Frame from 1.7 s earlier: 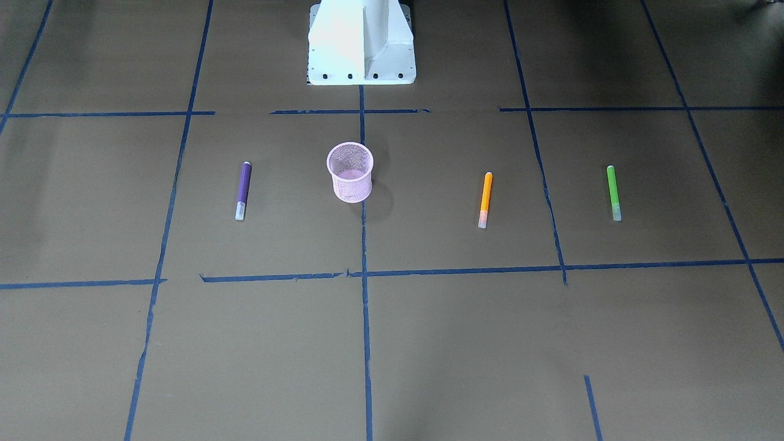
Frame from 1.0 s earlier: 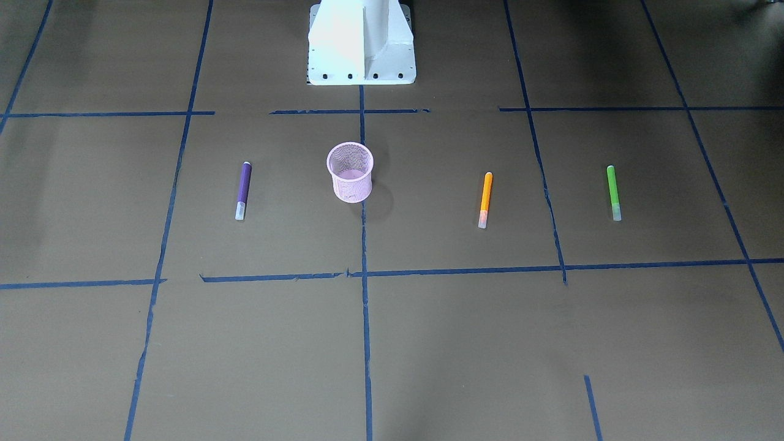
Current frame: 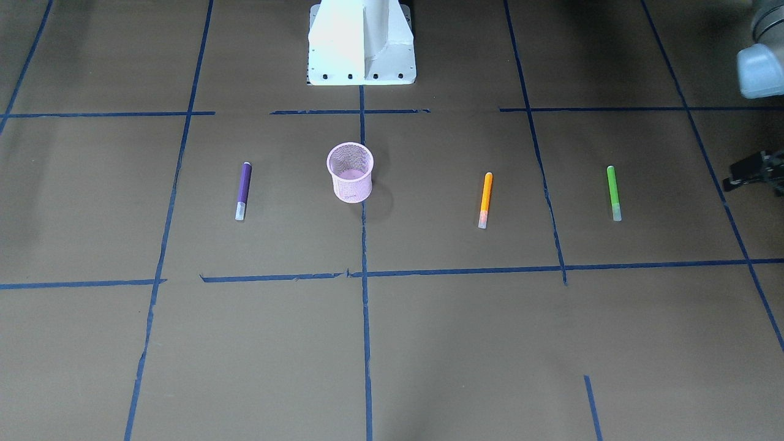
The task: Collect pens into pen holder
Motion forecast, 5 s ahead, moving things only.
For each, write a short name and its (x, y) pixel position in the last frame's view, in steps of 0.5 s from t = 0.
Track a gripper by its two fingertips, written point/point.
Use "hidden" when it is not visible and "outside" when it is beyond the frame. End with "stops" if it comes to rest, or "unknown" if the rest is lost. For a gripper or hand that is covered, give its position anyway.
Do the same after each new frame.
robot's left gripper: (774, 191)/(727, 187) (696, 208)/(650, 201) (670, 209)/(626, 202) (666, 210)/(622, 201) (661, 209)/(618, 201) (652, 208)/(609, 199) (651, 217)/(610, 208) (641, 221)/(601, 213) (643, 213)/(604, 204) (639, 210)/(600, 202) (634, 211)/(599, 203)

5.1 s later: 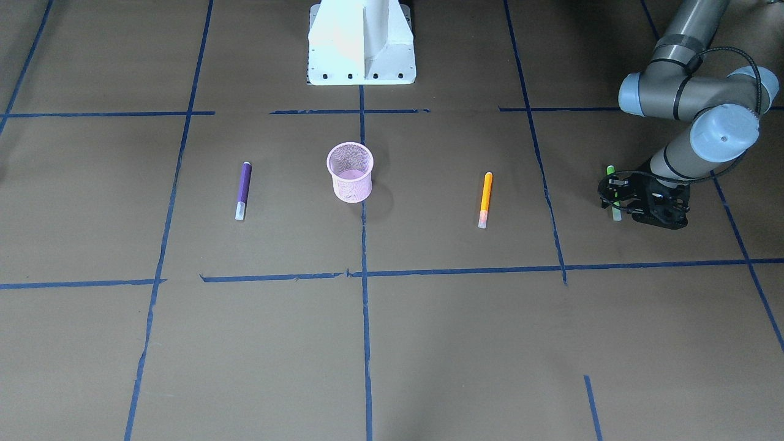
green highlighter pen: (614, 192) (615, 194) (607, 199) (600, 204) (542, 202) (481, 198) (419, 190) (361, 163) (347, 156) (348, 163) (350, 169)
robot's left gripper: (631, 211)/(601, 204) (616, 209)/(609, 208) (613, 209)/(606, 207) (603, 219)/(595, 217) (556, 232)/(548, 229) (505, 226)/(495, 222) (415, 212)/(406, 207) (352, 178)/(344, 171) (346, 167)/(339, 161) (351, 177)/(344, 171) (350, 176)/(342, 169)

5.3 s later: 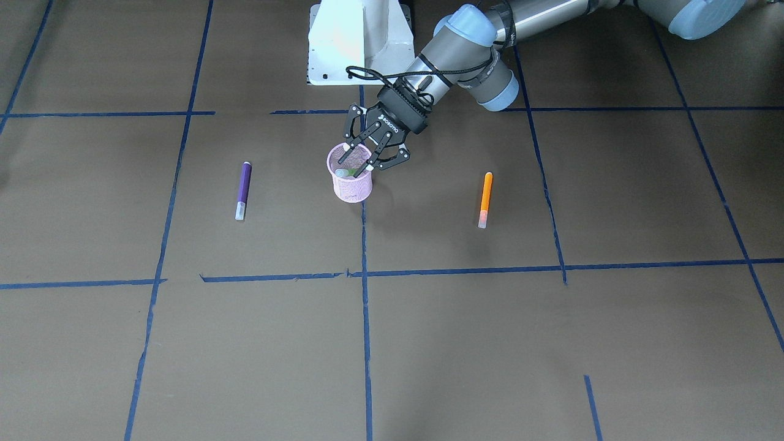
yellow highlighter pen: hidden hidden hidden hidden hidden hidden hidden hidden (70, 196) (182, 167) (257, 154)
robot's left gripper: (352, 177)/(339, 165) (365, 180)/(331, 150) (390, 174)/(348, 146) (428, 183)/(382, 157) (479, 186)/(430, 163) (512, 183)/(465, 167) (529, 185)/(484, 173) (522, 200)/(478, 189) (520, 225)/(479, 214) (511, 224)/(471, 213) (508, 224)/(468, 213)
robot's right gripper: outside outside outside outside outside outside outside outside (78, 203)/(67, 207) (196, 175)/(186, 179) (280, 126)/(271, 130)

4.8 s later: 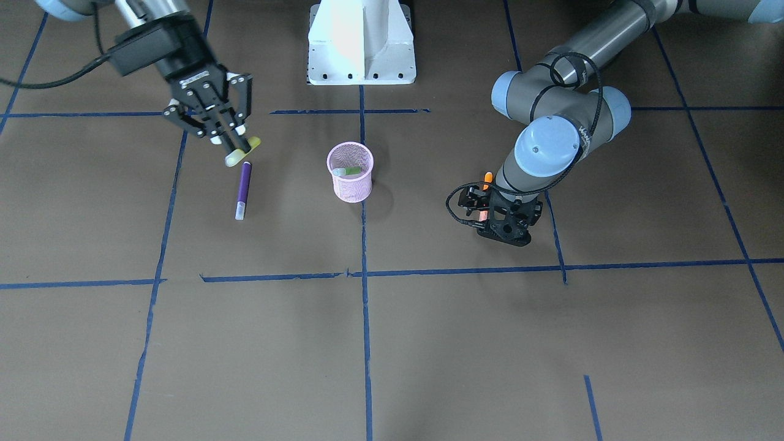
yellow highlighter pen: (243, 152) (274, 156) (306, 161) (337, 165) (348, 172) (353, 170) (354, 169) (352, 170) stops
robot's right gripper: (246, 152)/(237, 156) (303, 108)/(293, 112) (324, 127)/(315, 130) (347, 165)/(337, 167) (357, 177)/(347, 179) (368, 165)/(360, 167) (362, 166)/(354, 168) (367, 167)/(342, 173) (369, 161)/(320, 172) (328, 176)/(276, 185) (275, 186)/(220, 197)

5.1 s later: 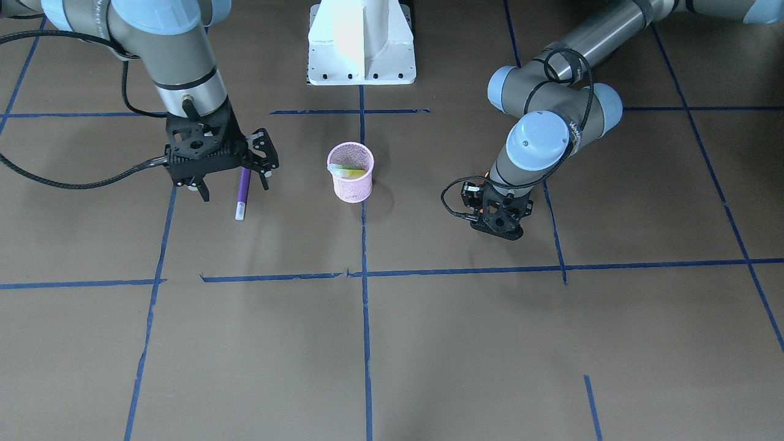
orange highlighter pen: hidden hidden hidden hidden (426, 190) (402, 188) (384, 178) (373, 162) (364, 152) (365, 159) (366, 165)
robot's left gripper: (494, 219)/(475, 214) (488, 218)/(481, 216) (490, 218)/(482, 215) (468, 207)/(459, 204) (435, 205)/(425, 202) (411, 205)/(401, 201) (397, 194)/(386, 190) (374, 162)/(365, 159) (371, 158)/(362, 155) (374, 169)/(366, 166) (374, 173)/(366, 171)
robot's right gripper: (266, 188)/(211, 199) (229, 194)/(172, 206) (198, 208)/(143, 218) (236, 204)/(188, 212) (254, 202)/(208, 208) (258, 203)/(213, 208) (263, 210)/(220, 214) (267, 208)/(224, 212) stops

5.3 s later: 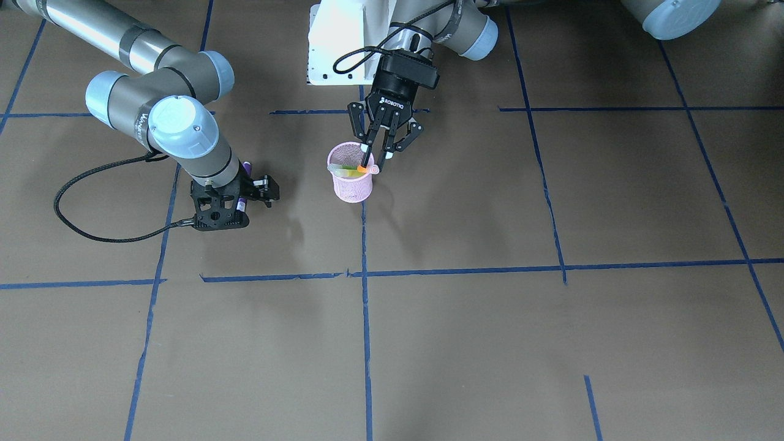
purple highlighter pen: (244, 191) (244, 191) (244, 191) (244, 191) (244, 191) (244, 191) (245, 192) (245, 195) (240, 202) (255, 204) (270, 205)
robot's left gripper: (375, 173)/(363, 170) (387, 168)/(346, 155) (387, 162)/(340, 146) (410, 173)/(359, 154) (508, 190)/(453, 175) (655, 188)/(597, 173) (775, 195)/(720, 179) outside/(778, 195) outside outside outside
robot's right gripper: (270, 207)/(227, 211) (270, 206)/(227, 211) (270, 206)/(227, 210) (269, 207)/(226, 211) (268, 207)/(225, 210) (261, 209)/(233, 210) (253, 210)/(244, 210) (250, 214)/(242, 214) (242, 222)/(233, 223) (250, 228)/(240, 230) (281, 229)/(269, 231)

